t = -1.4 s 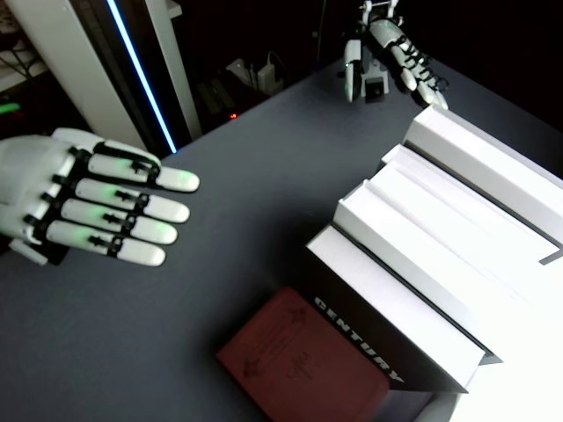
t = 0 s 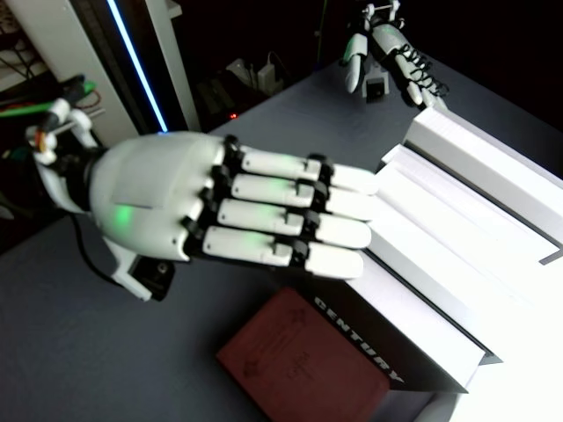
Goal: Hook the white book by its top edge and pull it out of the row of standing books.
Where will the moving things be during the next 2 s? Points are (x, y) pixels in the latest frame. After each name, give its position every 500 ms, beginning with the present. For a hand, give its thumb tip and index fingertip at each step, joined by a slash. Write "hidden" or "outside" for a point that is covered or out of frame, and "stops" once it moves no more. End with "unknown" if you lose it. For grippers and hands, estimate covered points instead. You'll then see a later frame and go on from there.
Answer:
white book: (408, 281) (387, 256) (366, 230) (344, 225) (326, 235)
left robot hand: (283, 176)/(378, 183) (266, 157)/(352, 160) (248, 138)/(325, 137) (213, 125)/(275, 146) (186, 123)/(233, 157)
right robot hand: (351, 91)/(444, 110) (354, 88)/(448, 108) (356, 85)/(451, 105) (359, 82)/(455, 100) (362, 79)/(458, 97)

